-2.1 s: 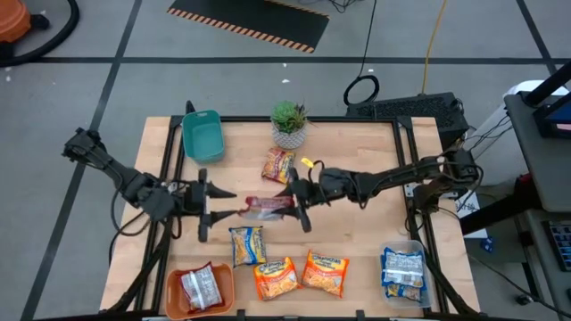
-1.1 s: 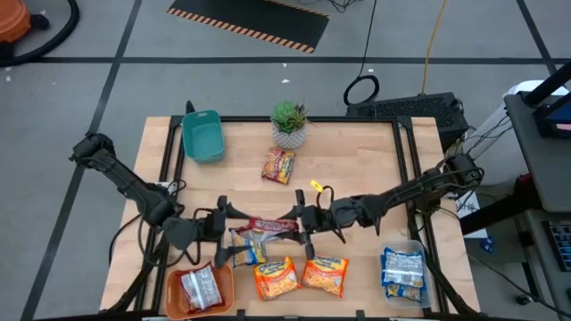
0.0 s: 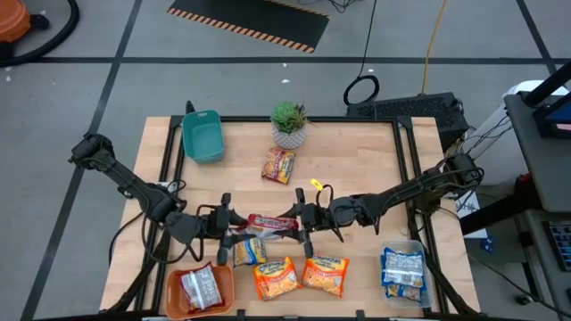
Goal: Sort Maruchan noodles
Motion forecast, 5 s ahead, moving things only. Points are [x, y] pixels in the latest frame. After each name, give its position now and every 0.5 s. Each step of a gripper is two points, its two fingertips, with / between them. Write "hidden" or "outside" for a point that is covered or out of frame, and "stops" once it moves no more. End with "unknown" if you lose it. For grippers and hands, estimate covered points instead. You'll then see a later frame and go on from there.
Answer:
dark red noodle packet: [269, 226] [270, 230] [242, 266] [196, 288] [195, 286] [200, 288] [210, 284] [217, 284] stops
robot's left gripper: [257, 225]/[257, 235] [255, 231]/[255, 239] [230, 261]/[227, 268] [187, 286]/[185, 288] [185, 281]/[182, 284] [193, 283]/[189, 286] [201, 272]/[197, 276] [202, 268]/[193, 281] [212, 267]/[205, 286] [234, 230]/[233, 251] [230, 201]/[231, 222]
robot's right gripper: [273, 232]/[272, 223] [274, 237]/[273, 223] [296, 254]/[290, 230] [301, 255]/[296, 230] [300, 254]/[296, 230] [300, 254]/[296, 230] [300, 253]/[296, 229] [300, 253]/[296, 228] [299, 251]/[295, 226] [305, 232]/[306, 211] [317, 235]/[319, 217]

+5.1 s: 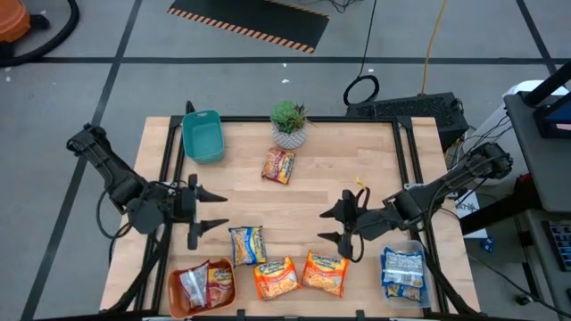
orange noodle packet: [325, 274] [325, 274] [325, 274] [325, 274] [325, 274] [325, 274] [325, 274] [324, 273] [315, 262] [313, 229] [312, 227]
robot's left gripper: [229, 200]/[230, 220] [228, 198]/[230, 217] [228, 196]/[230, 215] [231, 205]/[233, 224] [237, 213]/[237, 232] [237, 213]/[237, 232] [237, 213]/[237, 232] [237, 213]/[237, 232] [238, 210]/[239, 230] [246, 206]/[248, 225] [267, 216]/[266, 235]
robot's right gripper: [318, 234]/[321, 217] [308, 218]/[314, 203] [301, 220]/[305, 206] [333, 254]/[331, 237] [350, 267]/[349, 251] [345, 272]/[346, 259] [345, 274]/[347, 265] [343, 266]/[343, 264] [330, 253]/[330, 253] [321, 226]/[321, 226] [315, 228]/[315, 228]

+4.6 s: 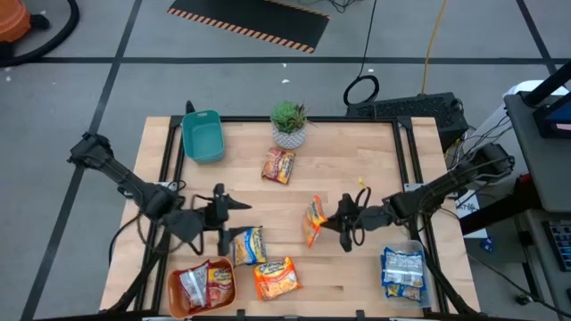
orange noodle packet: [313, 221] [311, 228] [304, 232] [295, 237] [285, 244] [282, 247] [282, 247] [283, 245] [283, 240] [276, 224] [250, 173]
robot's left gripper: [252, 207]/[255, 227] [269, 220]/[266, 239] [277, 233]/[270, 252] [279, 234]/[271, 253] [277, 235]/[269, 254] [282, 229]/[273, 253] [282, 236]/[271, 258] [282, 240]/[273, 256] [281, 236]/[278, 244] [273, 223]/[271, 231] [241, 174]/[243, 183]
robot's right gripper: [320, 224]/[320, 224] [314, 230]/[314, 230] [309, 237]/[309, 237] [303, 241]/[303, 241] [298, 252]/[298, 252] [297, 254]/[297, 254] [297, 254]/[297, 254] [294, 247]/[294, 247] [293, 240]/[293, 240] [295, 225]/[295, 215] [318, 218]/[318, 205]

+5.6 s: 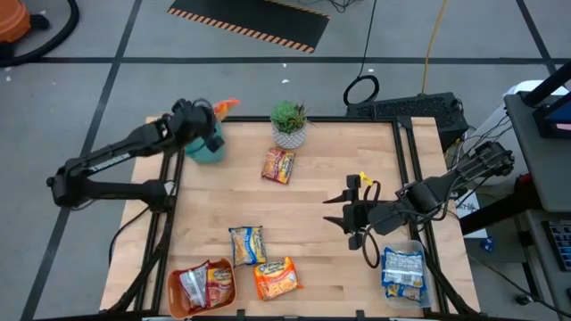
orange noodle packet: [219, 111] [207, 114] [207, 123] [209, 130] [209, 137] stops
robot's left gripper: [210, 115]/[215, 121] [197, 113]/[202, 118] [194, 121]/[197, 127] [203, 128]/[207, 135] [192, 116]/[200, 127] [213, 132]/[221, 143] [233, 148]/[240, 160] [239, 166]/[245, 179] [243, 176]/[246, 190] stops
robot's right gripper: [324, 216]/[324, 203] [328, 216]/[328, 203] [325, 207]/[325, 195] [324, 208]/[325, 195] [324, 211]/[325, 198] [312, 202]/[314, 189] [307, 183]/[312, 172] [287, 185]/[292, 176] stops

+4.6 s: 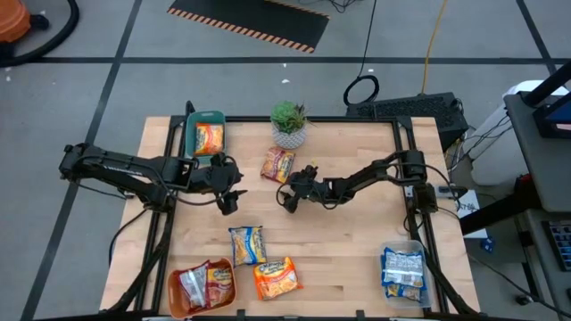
robot's right gripper: [283, 188]/[292, 175] [284, 186]/[293, 174] [286, 182]/[293, 175] [288, 179]/[289, 179] [286, 182]/[286, 182] [284, 184]/[288, 178] [278, 184]/[282, 180] [280, 182]/[280, 182] [280, 174]/[280, 174] [277, 162]/[278, 162] [271, 163]/[272, 163]

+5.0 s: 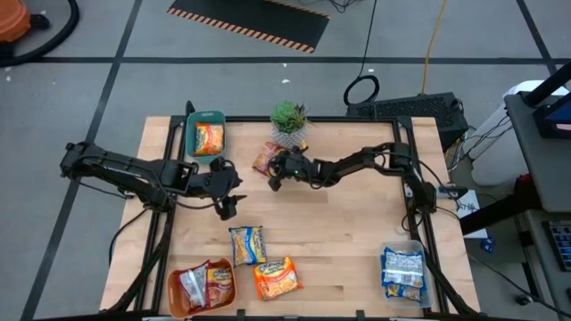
dark red noodle packet: [270, 160] [278, 177] [280, 181] [280, 181] [279, 180] [278, 179] [277, 178] [275, 183] stops
robot's left gripper: [242, 181]/[246, 196] [240, 190]/[243, 205] [240, 192]/[242, 208] [241, 187]/[244, 202] [243, 184]/[245, 199] [242, 185]/[244, 200] [242, 185]/[245, 200] [246, 184]/[248, 200] [261, 194]/[261, 210] [266, 187]/[268, 208] [264, 177]/[270, 195]
robot's right gripper: [271, 163]/[272, 163] [278, 181]/[278, 181] [296, 182]/[296, 182] [298, 206]/[304, 199] [289, 205]/[297, 193] [283, 201]/[292, 191] [290, 192]/[291, 192] stops

